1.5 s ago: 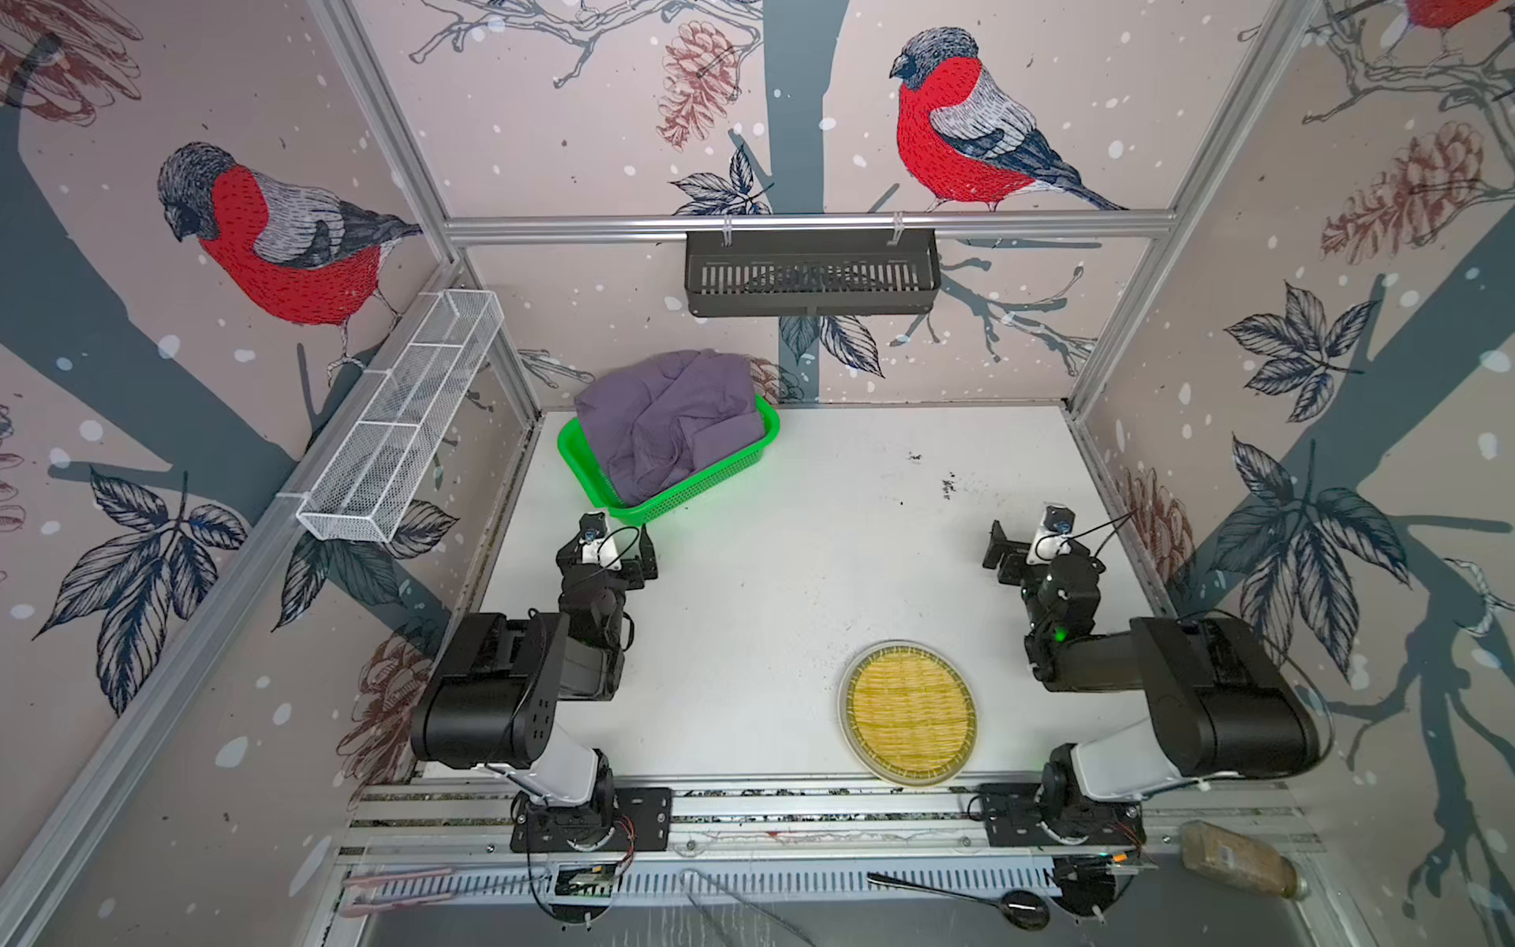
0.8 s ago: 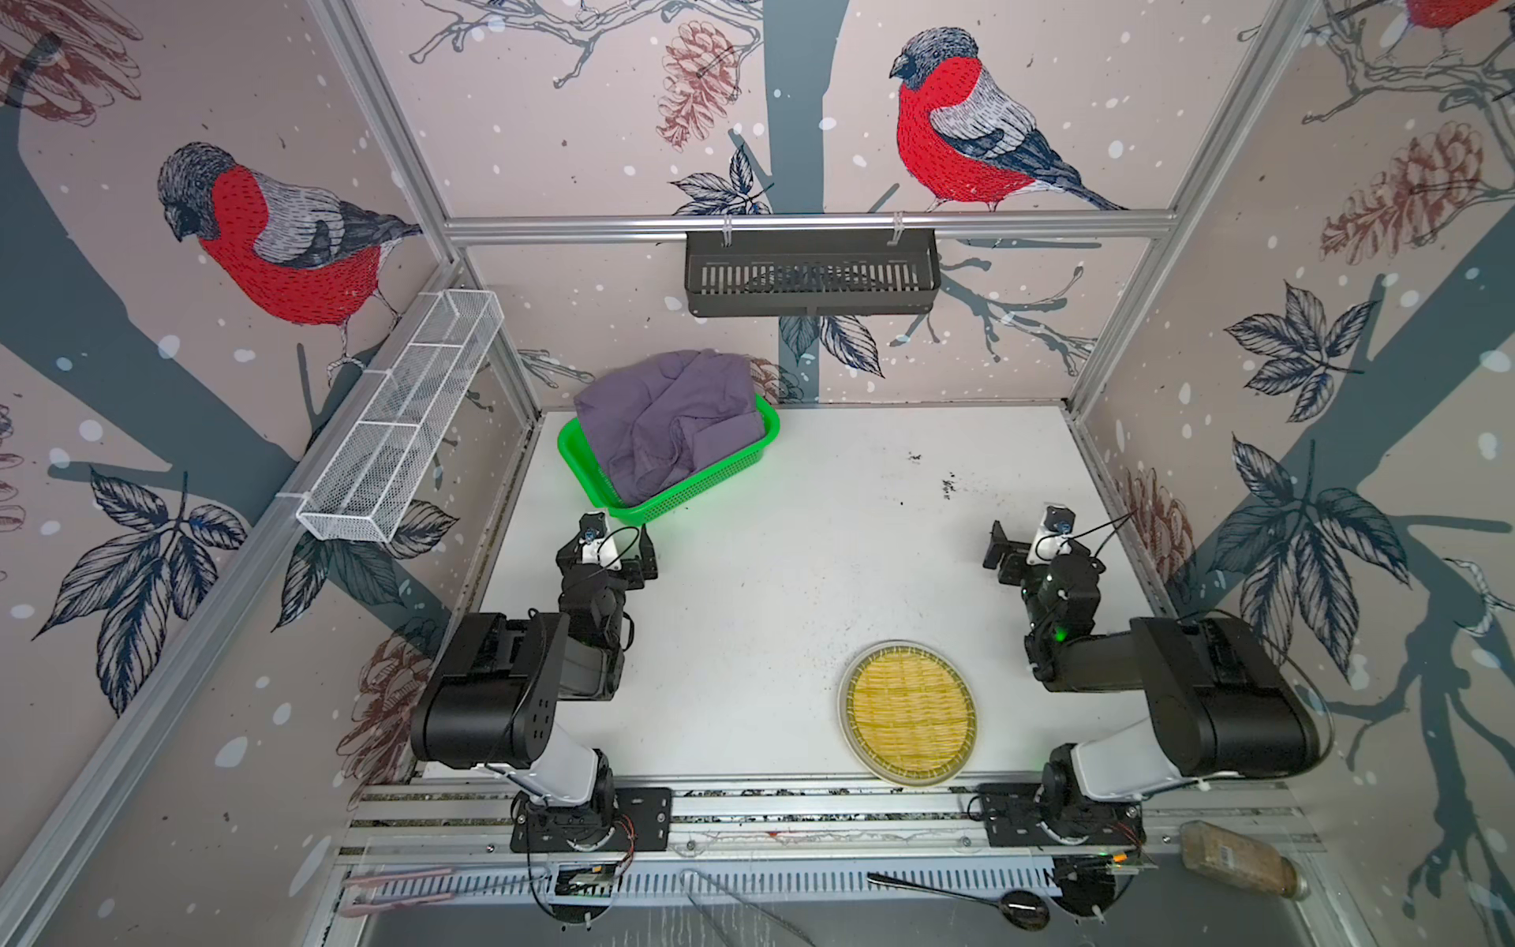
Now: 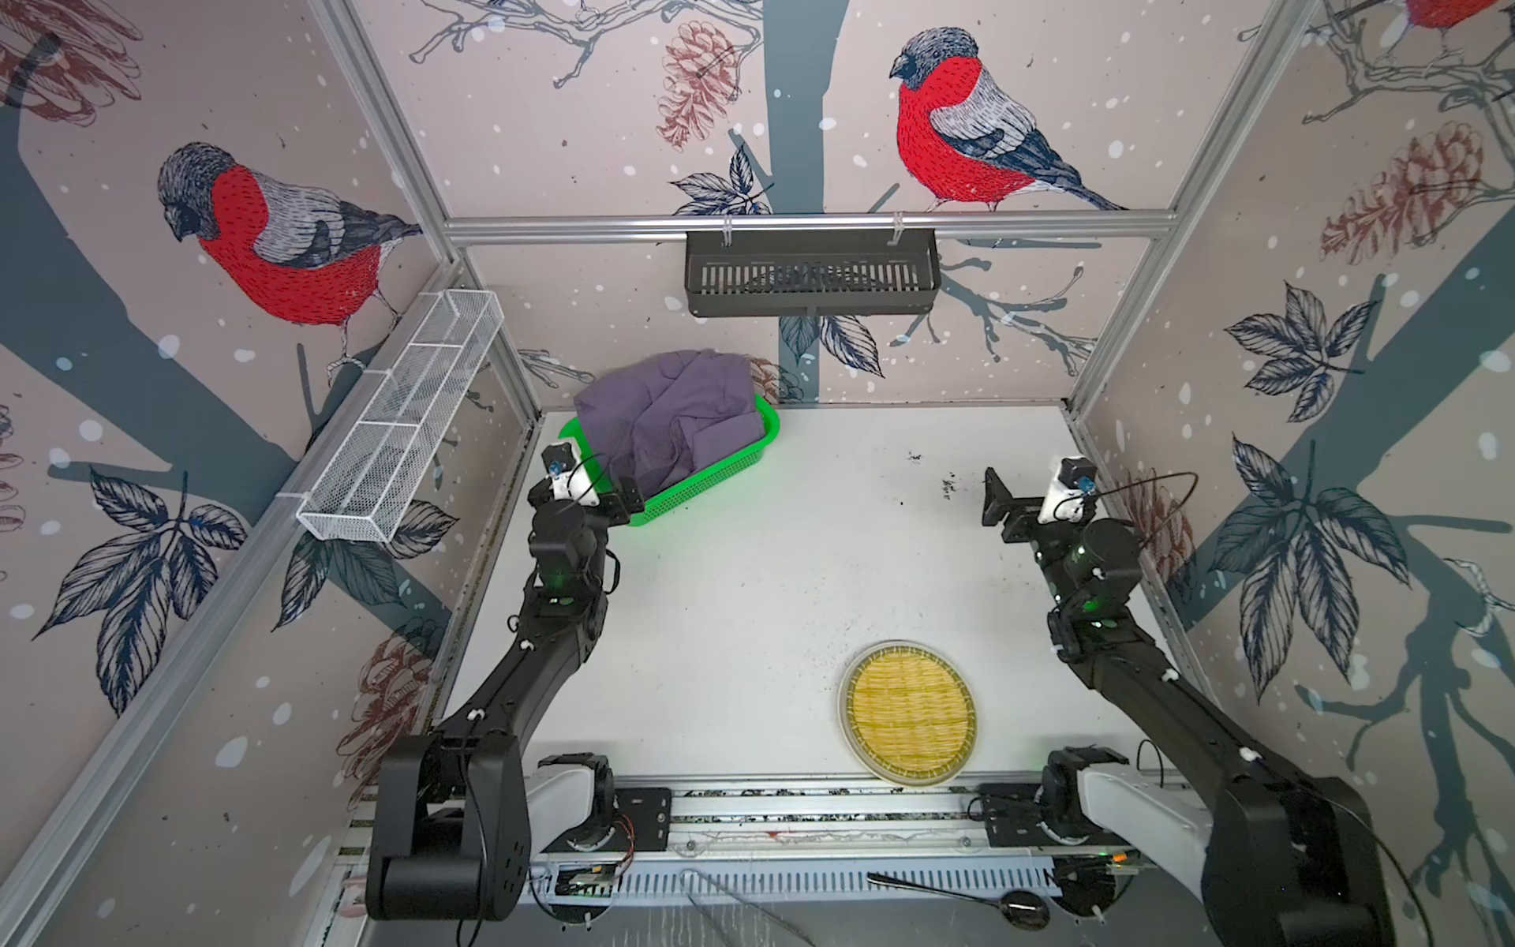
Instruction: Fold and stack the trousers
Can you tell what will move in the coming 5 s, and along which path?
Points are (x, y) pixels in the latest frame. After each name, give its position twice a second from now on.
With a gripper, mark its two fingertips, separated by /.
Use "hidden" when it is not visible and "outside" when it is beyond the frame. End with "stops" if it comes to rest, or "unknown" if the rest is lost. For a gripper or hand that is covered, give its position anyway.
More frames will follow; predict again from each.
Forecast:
purple trousers: (668, 419) (669, 419) (670, 419) (671, 419) (671, 417) (670, 415) (670, 412) (690, 394) (741, 386) (762, 523) (793, 582)
robot's left gripper: (563, 467)/(624, 457) (621, 428)/(673, 431) (658, 425)/(700, 428) (678, 437)/(719, 438) (687, 439)/(711, 441) (689, 429)/(697, 429) (659, 371)/(669, 371) (620, 292)/(633, 292) (697, 235)/(715, 242) (805, 467)/(814, 471) (814, 515)/(859, 533)
robot's right gripper: (988, 473)/(1048, 468) (907, 469)/(955, 447) (900, 486)/(947, 464) (906, 492)/(951, 472) (900, 497)/(944, 479) (904, 494)/(948, 477) (911, 490)/(956, 474) (904, 490)/(948, 473) (901, 492)/(945, 473) (944, 488)/(993, 479) (936, 493)/(982, 481)

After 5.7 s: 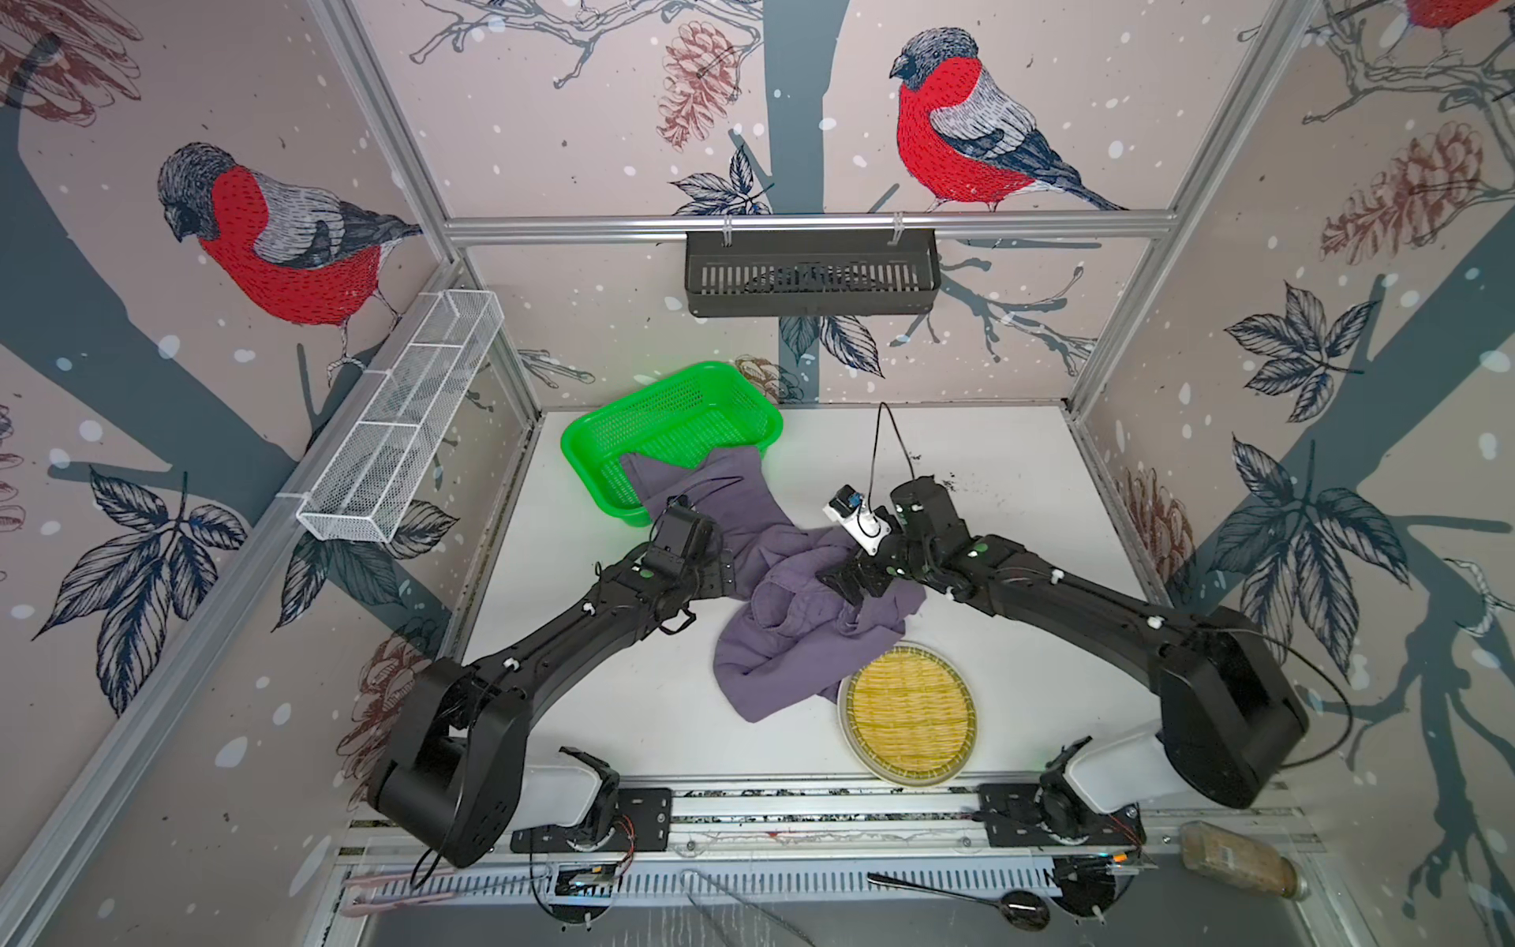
purple trousers: (788, 580) (788, 578) (788, 578) (790, 577) (793, 575) (819, 549) (816, 564) (825, 587) stops
robot's left gripper: (674, 571)/(726, 565) (673, 560)/(706, 546) (666, 554)/(695, 543) (659, 543)/(687, 535) (675, 526)/(678, 525) (683, 454)/(685, 454) (667, 547)/(669, 547) (681, 593)/(715, 589) (717, 592)/(770, 604) (752, 626)/(800, 649) (730, 594)/(781, 620)
robot's right gripper: (816, 572)/(847, 531) (841, 550)/(842, 549) (852, 545)/(853, 543) (857, 544)/(859, 542) (875, 532)/(877, 530) (919, 473)/(921, 471) (936, 454)/(939, 453) (951, 511)/(965, 511) (977, 499)/(1019, 503) (935, 520)/(974, 514) (900, 505)/(930, 491)

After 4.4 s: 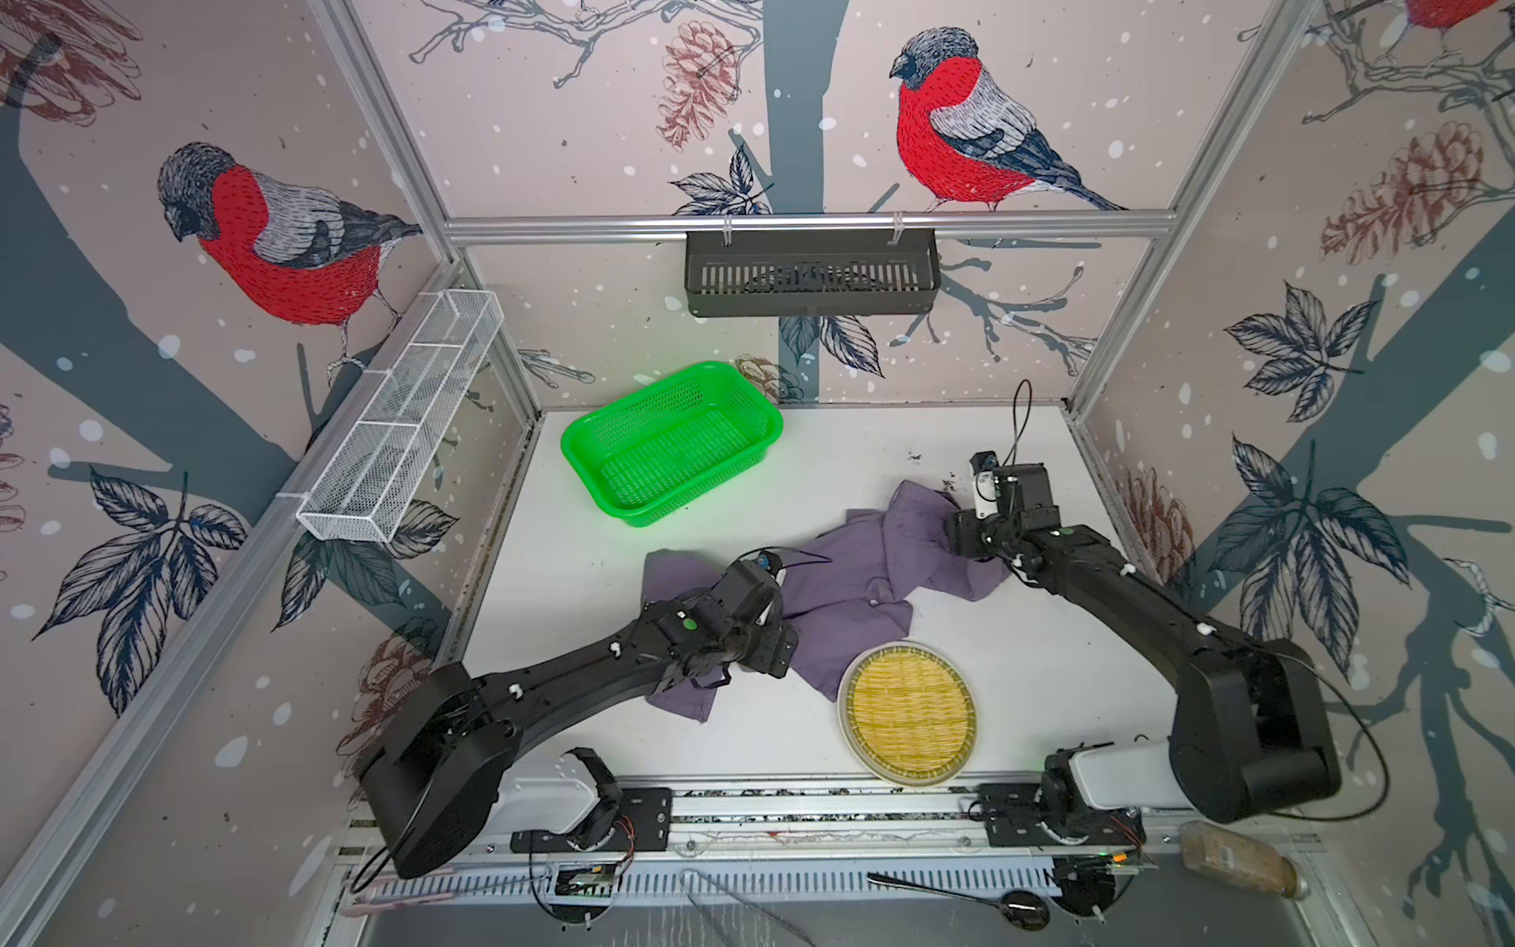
purple trousers: (824, 594) (823, 594) (822, 594) (827, 582) (838, 553) (845, 536) (857, 552) stops
robot's left gripper: (745, 623)/(794, 644) (739, 596)/(790, 623) (689, 596)/(734, 606) (688, 593)/(691, 593) (601, 531)/(605, 531) (611, 525)/(615, 524) (717, 551)/(722, 550) (692, 542)/(738, 541) (615, 615)/(649, 598) (581, 654)/(612, 627) (604, 654)/(620, 637)
robot's right gripper: (943, 522)/(984, 517) (904, 505)/(939, 492) (908, 506)/(910, 505) (941, 472)/(941, 472) (1027, 425)/(1028, 425) (1042, 421)/(1044, 421) (1067, 441)/(1068, 441) (1065, 456)/(1066, 456) (1063, 461)/(1064, 461) (1057, 457)/(1058, 457) (1051, 456)/(1052, 456)

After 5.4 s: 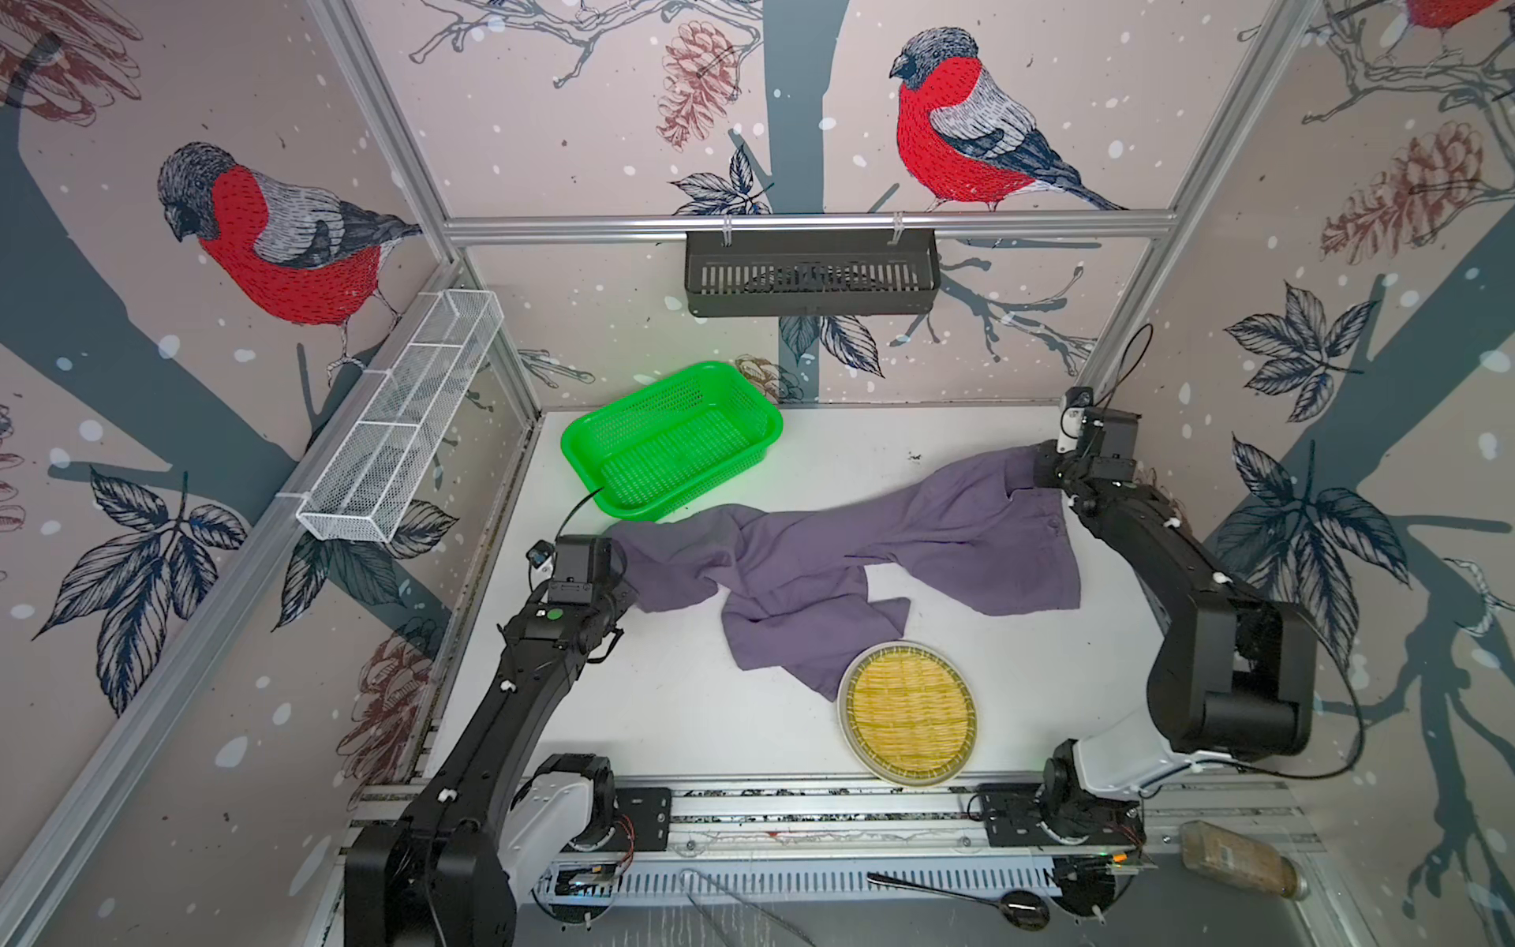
robot's left gripper: (606, 597)/(608, 595) (519, 546)/(521, 544) (528, 608)/(529, 605) (522, 597)/(523, 595) (518, 569)/(519, 567) (535, 554)/(537, 552) (537, 537)/(539, 534) (514, 530)/(538, 502) (530, 605)/(557, 577) (552, 594)/(573, 570) (569, 577)/(577, 569)
robot's right gripper: (1056, 447)/(1057, 447) (1124, 428)/(1124, 428) (1110, 434)/(1111, 435) (1066, 422)/(1067, 423) (1056, 423)/(1057, 423) (1044, 418)/(1044, 418) (1039, 404)/(1044, 404) (1028, 401)/(1058, 404) (1014, 433)/(1051, 437) (986, 467)/(1028, 471) (972, 494)/(1014, 499)

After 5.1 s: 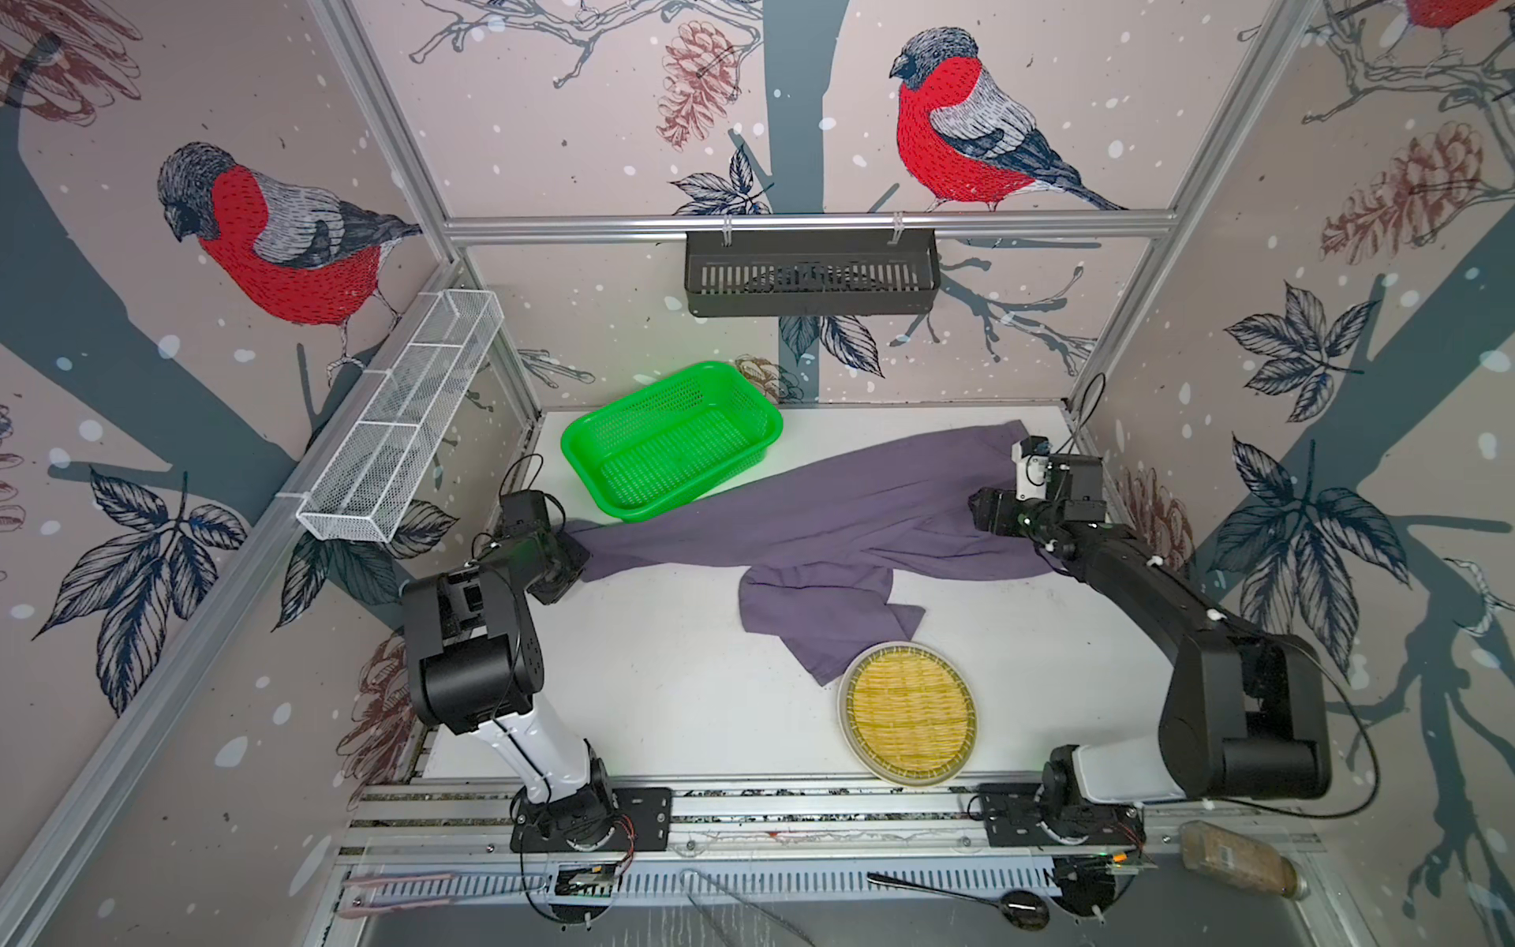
purple trousers: (866, 533) (864, 533) (854, 537) (844, 541) (838, 545) (838, 545) (838, 545) (838, 545) (837, 544) (831, 545) (820, 554)
robot's left gripper: (573, 574)/(576, 571) (558, 557)/(561, 555) (523, 593)/(526, 591) (525, 617)/(549, 593) (614, 597)/(655, 570) (743, 652)/(779, 638) (795, 671)/(827, 660) (808, 679)/(828, 673) (821, 674)/(823, 673) (743, 639)/(745, 638) (616, 603)/(618, 602)
robot's right gripper: (971, 497)/(1013, 502) (982, 517)/(1027, 530) (1003, 516)/(1048, 535) (1005, 513)/(1051, 531) (983, 500)/(1030, 515) (960, 525)/(1008, 535) (952, 545)/(998, 555) (949, 544)/(994, 554) (950, 548)/(994, 557) (955, 538)/(1000, 549) (1006, 518)/(1052, 541)

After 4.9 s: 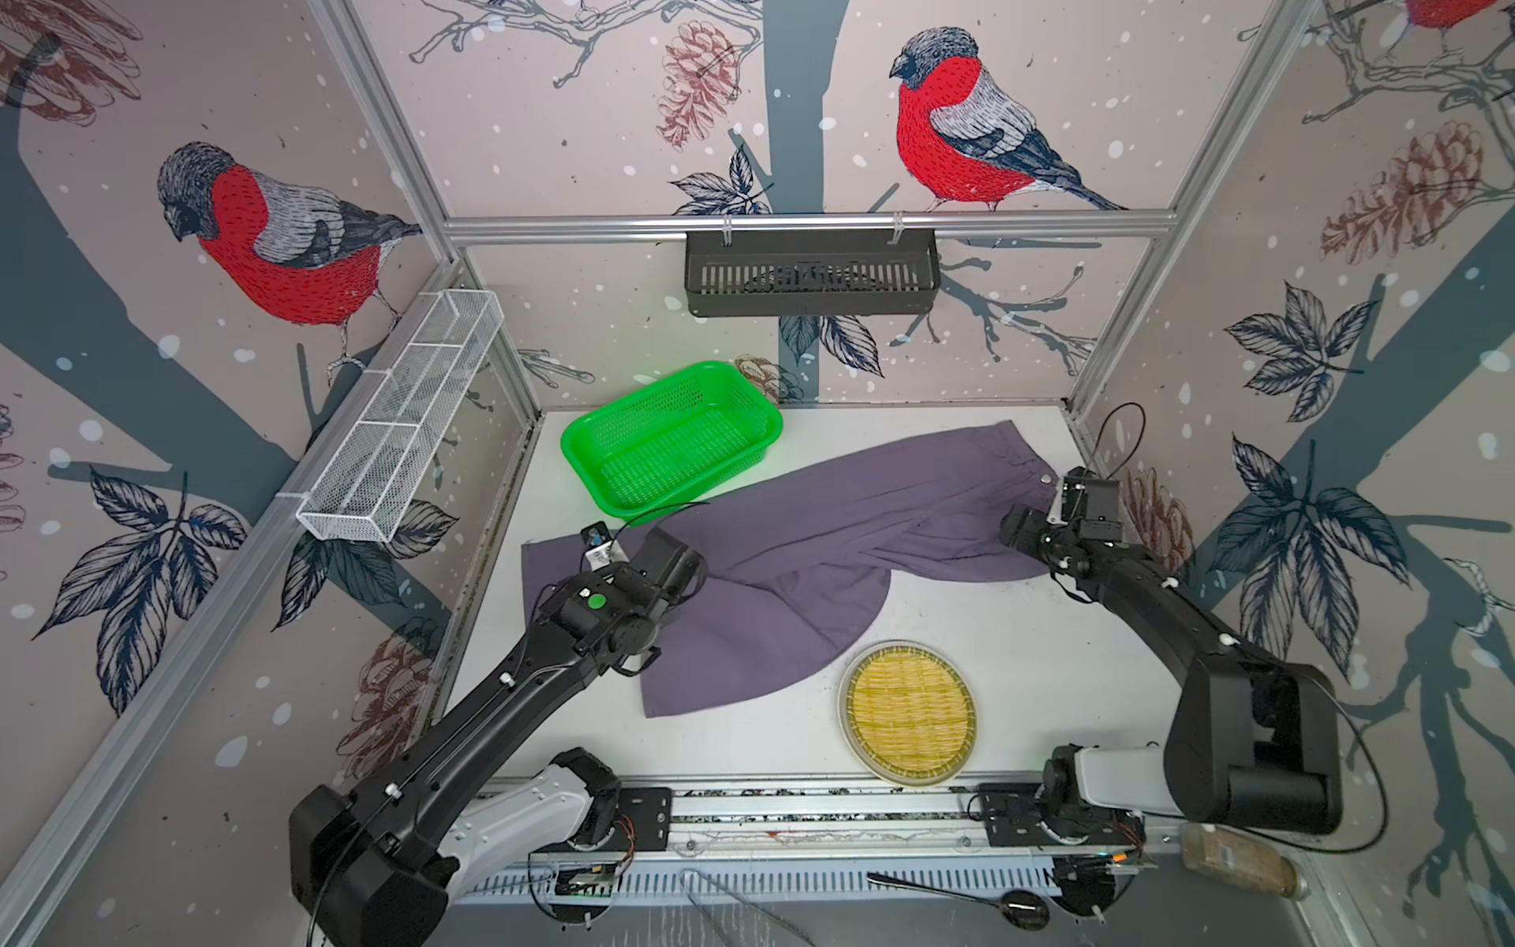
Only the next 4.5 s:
robot's left gripper: (631, 603)/(633, 602) (570, 618)/(571, 616) (584, 616)/(585, 614) (584, 616)/(585, 615) (555, 610)/(556, 608) (524, 604)/(525, 603) (539, 615)/(540, 613) (523, 509)/(525, 507) (518, 586)/(520, 585) (546, 654)/(547, 652)
robot's right gripper: (1002, 518)/(1048, 540) (1045, 532)/(1090, 564) (1068, 534)/(1105, 568) (1064, 540)/(1084, 559) (1107, 520)/(1108, 521) (1132, 520)/(1133, 521) (1128, 525)/(1130, 527) (1122, 460)/(1124, 461) (1126, 505)/(1128, 507) (1124, 558)/(1126, 562)

